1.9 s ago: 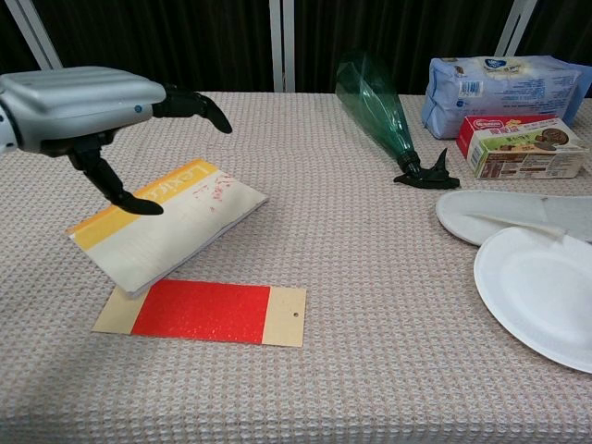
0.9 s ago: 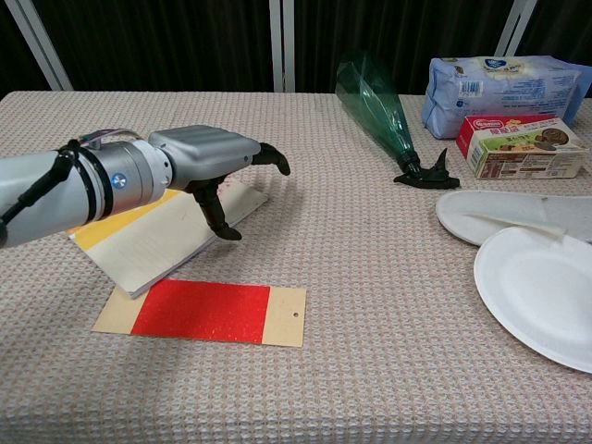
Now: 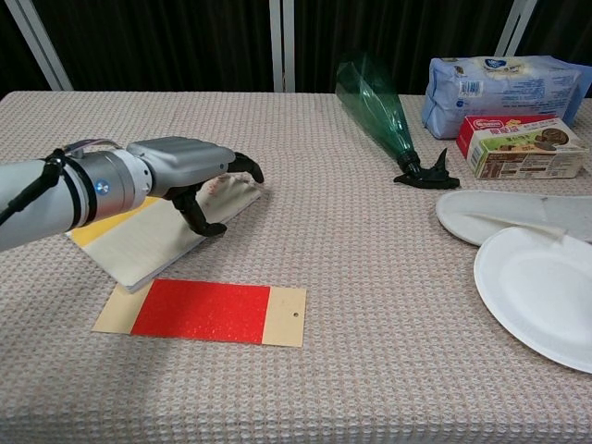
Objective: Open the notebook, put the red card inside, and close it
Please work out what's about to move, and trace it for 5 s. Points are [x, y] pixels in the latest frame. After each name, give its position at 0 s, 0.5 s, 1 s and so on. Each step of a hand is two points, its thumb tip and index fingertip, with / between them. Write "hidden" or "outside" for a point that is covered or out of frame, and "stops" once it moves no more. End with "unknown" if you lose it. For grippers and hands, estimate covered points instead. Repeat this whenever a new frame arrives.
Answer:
yellow and white notebook: [165, 218] [162, 216] [152, 205] [118, 181] [96, 166] [144, 169] [186, 170] [172, 174] [130, 194] [146, 214] [155, 219]
silver robot hand with black fingers: [225, 228]/[261, 181] [219, 228]/[253, 182] [204, 204]/[234, 167] [151, 165]/[173, 136] [114, 125]/[117, 116] [157, 118]/[156, 103] [185, 108]/[180, 95] [134, 100]/[131, 93] [69, 127]/[69, 115] [84, 165]/[91, 139] [119, 172]/[154, 93]

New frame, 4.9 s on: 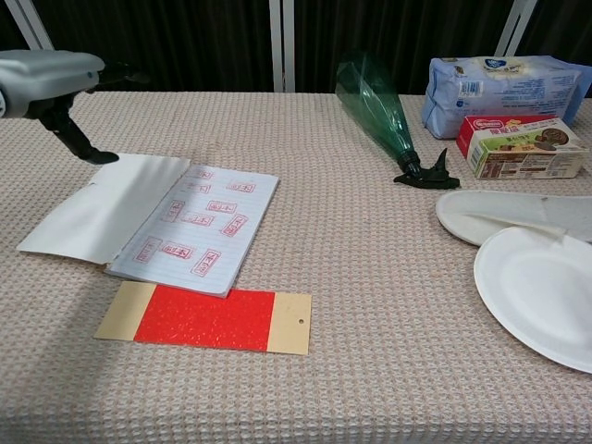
yellow and white notebook: [155, 219] [155, 219] [156, 218] [167, 207] [180, 193] stops
red card with tan ends: [209, 317] [209, 317] [211, 316] [220, 307] [228, 302] [228, 302] [228, 302] [227, 303] [216, 279] [197, 217] [194, 169]
silver robot hand with black fingers: [117, 158]/[147, 80] [131, 227]/[181, 145] [145, 280]/[211, 198] [167, 265]/[225, 184] [184, 248]/[233, 177] [177, 276]/[232, 214] [175, 324]/[242, 254] [176, 334]/[236, 268] [174, 307]/[222, 254] [167, 245]/[204, 200] [177, 195]/[200, 155]

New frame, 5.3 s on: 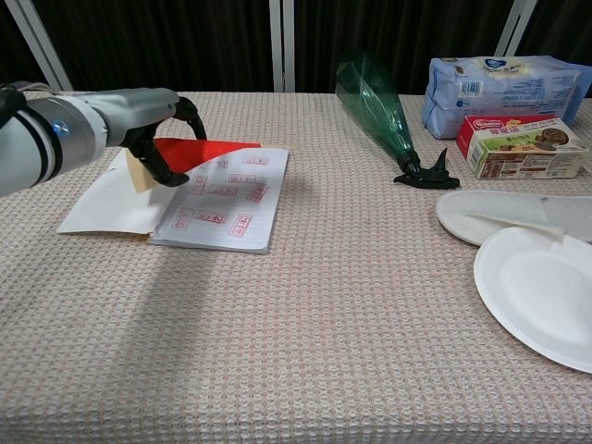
red card with tan ends: [195, 155] [221, 162] [216, 166] [211, 172] [210, 177] [210, 177] [206, 181] [196, 192] [188, 198] [188, 198] [192, 200]
silver robot hand with black fingers: [188, 179]/[204, 141] [196, 180]/[228, 151] [181, 178]/[223, 153] [178, 154]/[216, 137] [201, 132]/[225, 131] [228, 143]/[240, 151] [227, 163]/[235, 169] [214, 164]/[223, 175] [166, 148]/[179, 162] [118, 153]/[130, 166] [141, 161]/[152, 174]

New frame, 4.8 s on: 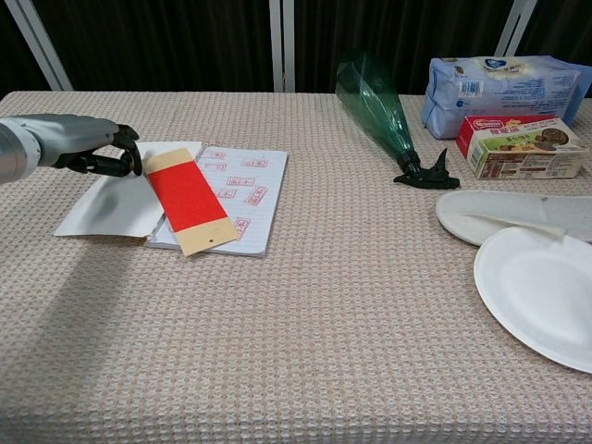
red card with tan ends: [189, 198] [198, 203] [213, 205] [213, 205] [213, 205] [213, 205] [211, 201] [206, 197] stops
silver robot hand with black fingers: [127, 161]/[139, 175] [162, 161]/[172, 172] [196, 162]/[206, 171] [227, 223]/[254, 157] [201, 261]/[264, 187] [201, 270]/[265, 191] [199, 260]/[253, 182] [185, 253]/[234, 176] [174, 256]/[232, 182] [213, 193]/[247, 184] [225, 184]/[248, 193]

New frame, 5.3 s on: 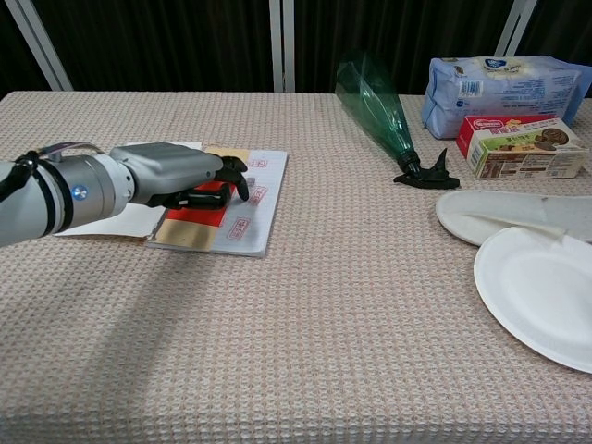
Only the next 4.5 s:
yellow and white notebook: [179, 195] [173, 194] [170, 194] [169, 194] [169, 194] [171, 193] [182, 187] [209, 186] [229, 196] [229, 198]
red card with tan ends: [204, 196] [191, 195] [187, 195] [186, 195] [186, 195] [188, 194] [196, 194] [205, 197] hidden hidden
silver robot hand with black fingers: [227, 189]/[246, 200] [205, 186]/[222, 199] [200, 185]/[221, 180] [159, 213]/[193, 167] [123, 238]/[164, 172] [122, 234]/[153, 163] [131, 213]/[158, 125] [150, 190]/[182, 89] [143, 176]/[173, 76] [105, 166]/[135, 65]

